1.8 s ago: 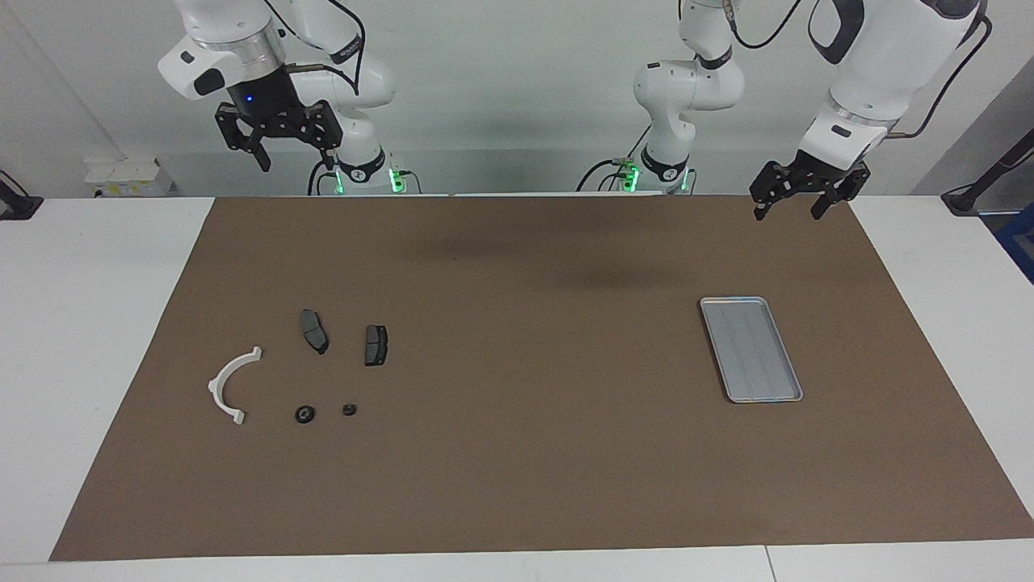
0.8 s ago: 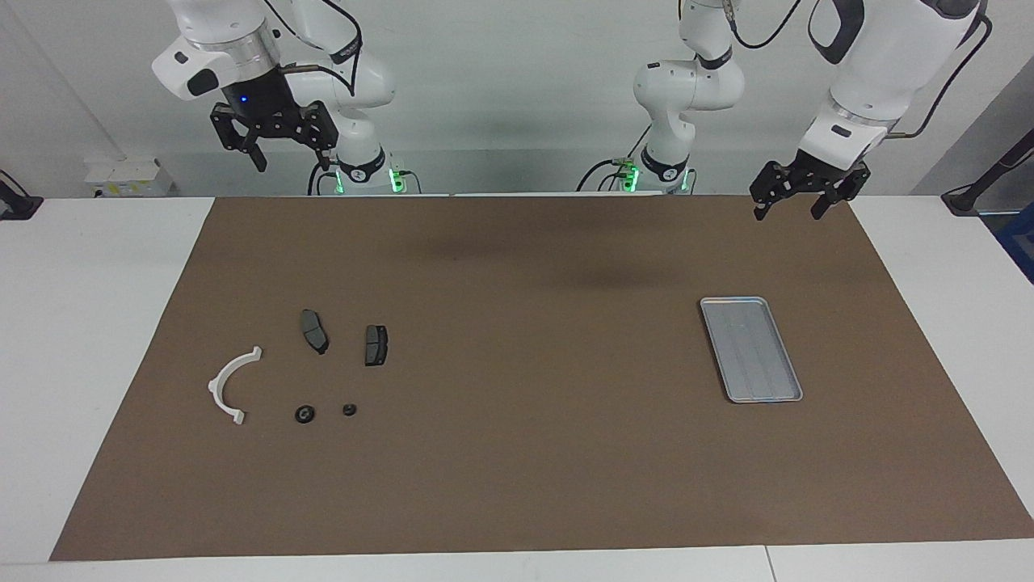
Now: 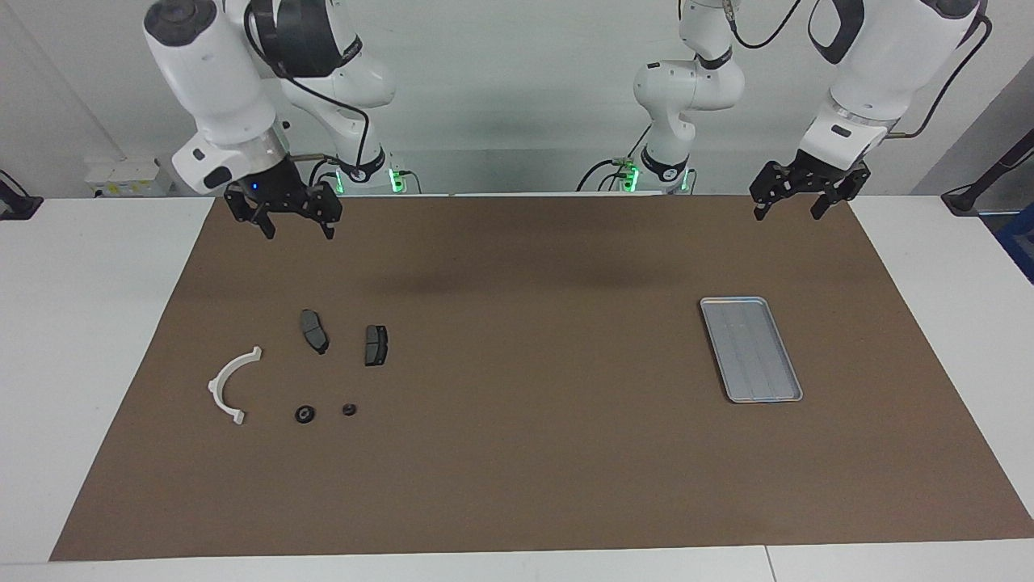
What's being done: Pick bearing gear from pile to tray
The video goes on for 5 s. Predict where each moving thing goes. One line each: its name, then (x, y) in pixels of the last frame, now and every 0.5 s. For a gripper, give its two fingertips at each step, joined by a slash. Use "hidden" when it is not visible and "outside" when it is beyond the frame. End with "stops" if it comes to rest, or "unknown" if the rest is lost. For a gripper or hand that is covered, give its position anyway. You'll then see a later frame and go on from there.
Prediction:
small black bearing gear: (349, 409) (349, 409) (349, 409) (349, 409) (349, 409) (348, 411) (367, 400) (434, 360) (500, 320) (559, 322) (571, 340)
robot's left gripper: (762, 217)/(814, 215) (762, 217)/(814, 215) (762, 217)/(814, 215) (761, 216)/(814, 215) (767, 216)/(819, 214) (777, 219)/(830, 216) (780, 220)/(832, 217) (783, 226)/(834, 222) (782, 218)/(832, 214) (804, 211)/(853, 206) (833, 221)/(878, 213)
robot's right gripper: (273, 238)/(328, 239) (299, 336)/(348, 341) (326, 376)/(370, 386) (323, 399)/(366, 412) (331, 405)/(360, 414) (338, 412)/(350, 415) (338, 412)/(349, 416) (368, 367)/(380, 370) (486, 308)/(497, 313) (556, 311)/(566, 316) (563, 341)/(572, 346)

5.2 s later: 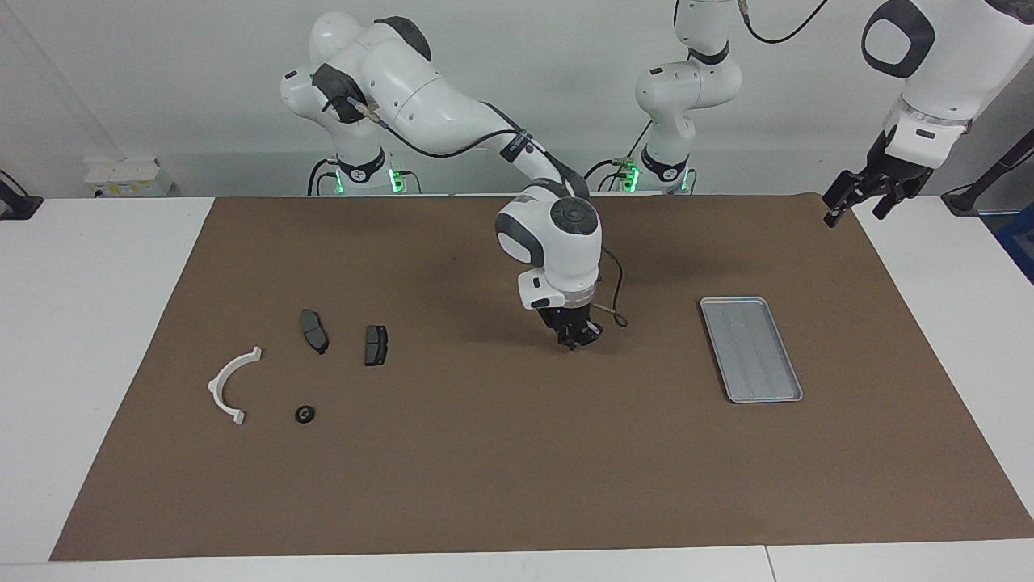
small black bearing gear: (570, 346) (569, 347) (565, 344) (565, 344) (565, 344) (565, 344) (565, 344) (565, 344) (565, 344) (572, 343) (710, 321)
larger black bearing gear: (304, 414) (304, 414) (304, 414) (304, 414) (304, 414) (304, 414) (304, 414) (304, 414) (304, 413) (309, 407) (349, 364)
robot's left gripper: (833, 223)/(878, 215) (832, 223)/(878, 216) (790, 235)/(835, 226) (642, 269)/(688, 258) (574, 315)/(617, 304) (556, 348)/(596, 337) (554, 354)/(595, 344) (553, 352)/(592, 342) (552, 352)/(585, 343) (565, 350)/(575, 347) (711, 324)/(723, 321)
robot's right gripper: (562, 343)/(572, 349) (558, 346)/(570, 353) (507, 342)/(545, 365) (352, 366)/(403, 378) (282, 396)/(332, 403) (282, 408)/(328, 418) (279, 414)/(323, 426) (285, 416)/(318, 425) (298, 420)/(313, 424) (295, 408)/(311, 412) (336, 359)/(354, 363)

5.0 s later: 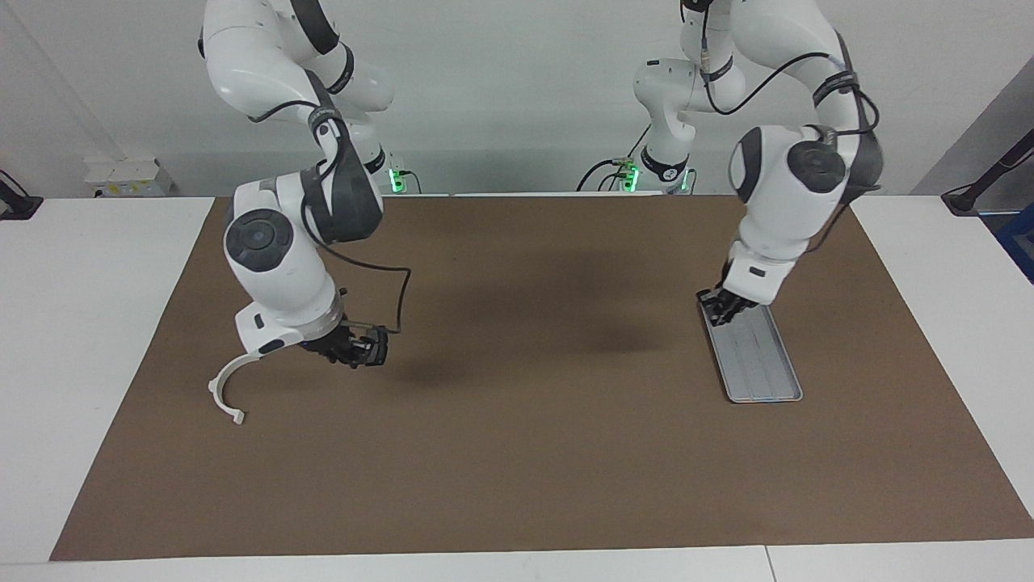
small black bearing gear: (716, 320) (774, 309) (754, 310) (745, 317) (743, 319) stops
larger black bearing gear: (351, 362) (446, 333) (547, 338) (564, 357) stops
robot's left gripper: (719, 322)/(731, 319) (778, 314)/(790, 313) (753, 312)/(763, 311) (748, 319)/(759, 318) (740, 323)/(750, 322) (734, 328)/(747, 327) (700, 318)/(744, 311) (571, 308)/(615, 301) (546, 346)/(588, 337) (555, 365)/(596, 356) (545, 362)/(583, 353)
robot's right gripper: (341, 356)/(358, 361) (477, 314)/(492, 322) (533, 330)/(547, 338) (552, 353)/(566, 361) (551, 359)/(565, 366) (522, 352)/(557, 374) (445, 355)/(488, 376) (365, 366)/(414, 379) (324, 371)/(376, 377) (291, 368)/(347, 369) (266, 340)/(323, 337)

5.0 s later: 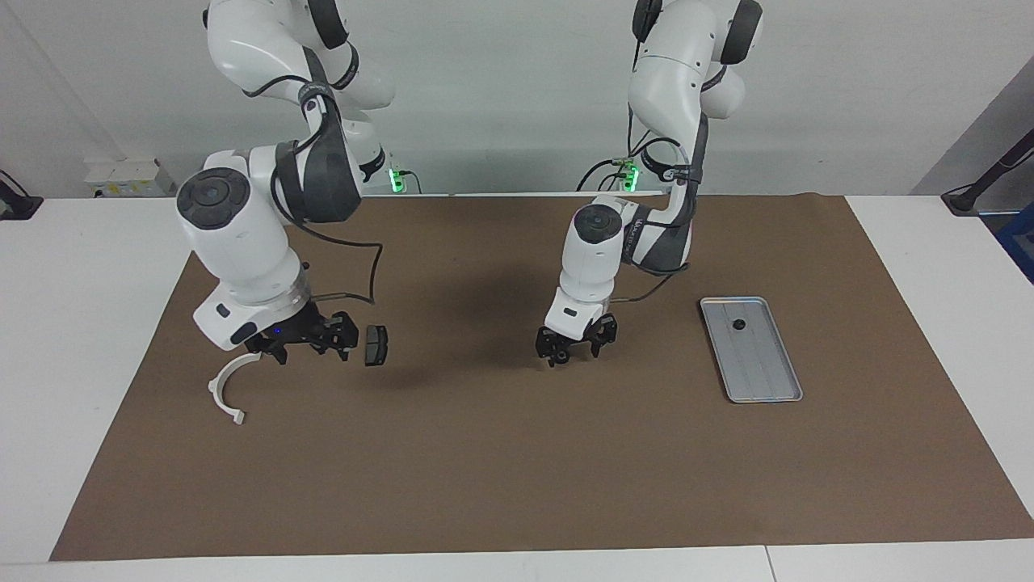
larger black bearing gear: (561, 356) (561, 356) (561, 356) (616, 349) (715, 340) (777, 342) (760, 355) (752, 362) stops
robot's left gripper: (547, 363)/(585, 354) (542, 360)/(579, 351) (553, 362)/(573, 357) (597, 361)/(612, 356) (764, 324)/(782, 321) (772, 350)/(788, 348) (747, 367)/(763, 364) (739, 363)/(771, 357) (797, 297)/(844, 290) (861, 202)/(913, 193) (817, 191)/(871, 184)
robot's right gripper: (269, 345)/(326, 342) (254, 251)/(314, 250) (254, 208)/(313, 210) (266, 194)/(324, 196) (270, 193)/(328, 195) (269, 189)/(327, 191) stops

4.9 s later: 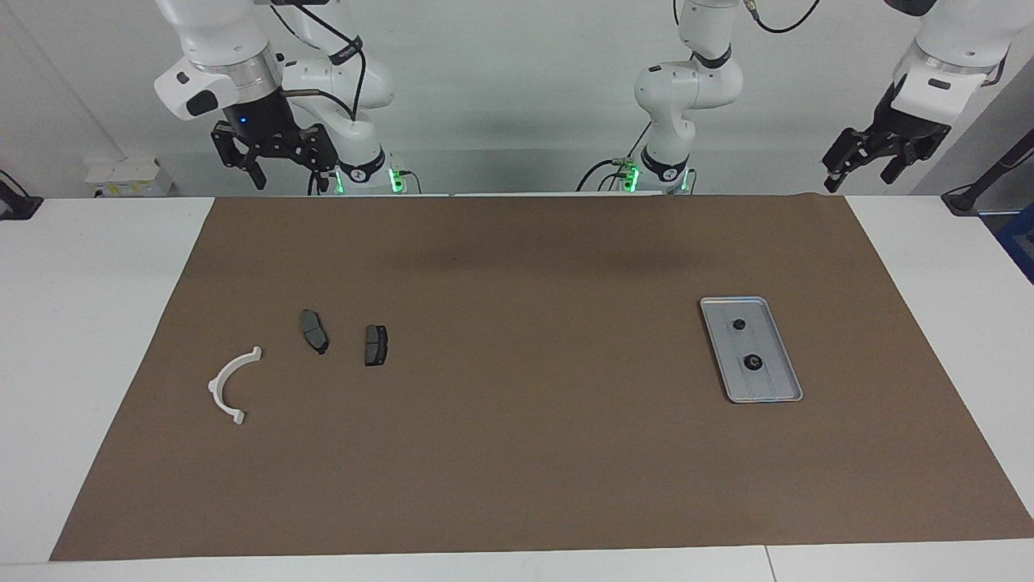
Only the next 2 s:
robot's left gripper: (825, 190)/(878, 182) (802, 187)/(856, 181) (788, 186)/(841, 184) (790, 186)/(843, 183) (792, 196)/(845, 193)

